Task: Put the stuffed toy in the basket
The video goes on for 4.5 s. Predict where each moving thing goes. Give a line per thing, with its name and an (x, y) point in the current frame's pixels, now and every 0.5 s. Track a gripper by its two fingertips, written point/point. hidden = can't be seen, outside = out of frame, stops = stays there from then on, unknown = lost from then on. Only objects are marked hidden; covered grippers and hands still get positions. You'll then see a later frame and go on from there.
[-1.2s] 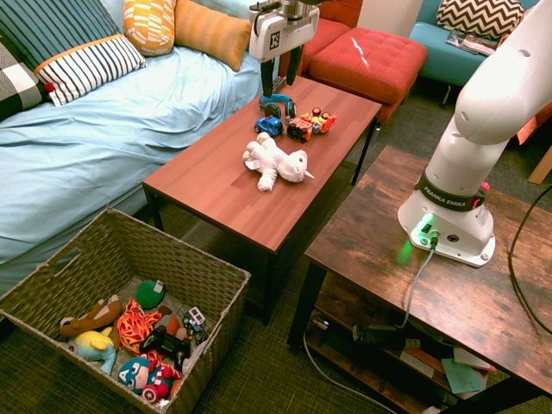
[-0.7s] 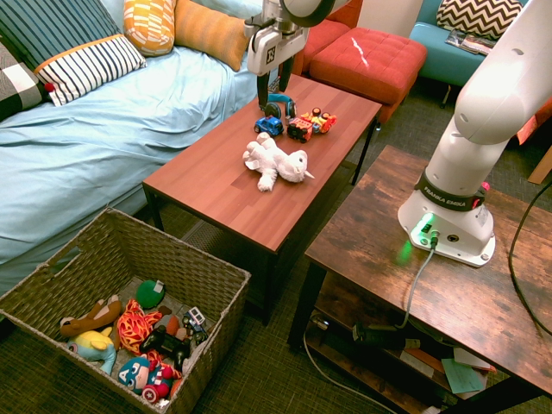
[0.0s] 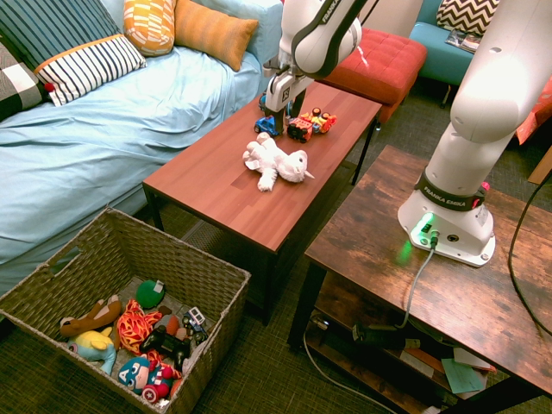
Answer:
white plush unicorn: (276, 161) (276, 161) (276, 162) (276, 162) (273, 160) (253, 151) (228, 146) (171, 184) (151, 240) (141, 248)
gripper: (293, 119)/(279, 133) (294, 140)/(279, 153) (290, 152)/(275, 165) (289, 159)/(275, 172) (287, 161)/(276, 171) (277, 156)/(271, 161) (236, 146)/(233, 148) (182, 181)/(179, 185) (161, 234)/(158, 238) (155, 239)/(149, 247)

